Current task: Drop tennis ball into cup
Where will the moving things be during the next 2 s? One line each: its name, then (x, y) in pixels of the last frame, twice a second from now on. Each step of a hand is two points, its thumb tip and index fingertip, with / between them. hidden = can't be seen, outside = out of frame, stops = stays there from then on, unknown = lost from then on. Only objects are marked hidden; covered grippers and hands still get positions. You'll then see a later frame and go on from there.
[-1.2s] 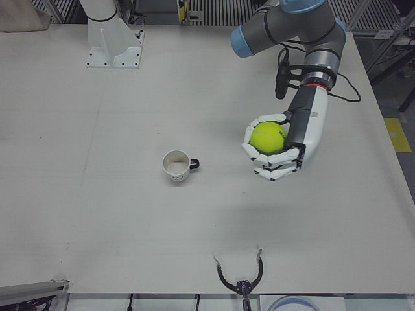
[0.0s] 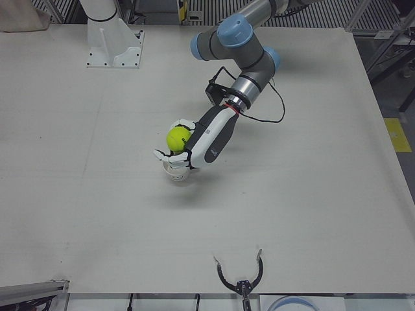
yellow tennis ball: (179, 139) (171, 138) (172, 146) (174, 156) (176, 166)
white five-fingered robot hand: (170, 130)/(154, 151) (159, 132)/(148, 173) (173, 132)/(176, 187) (191, 132)/(211, 200) (210, 132)/(245, 212)

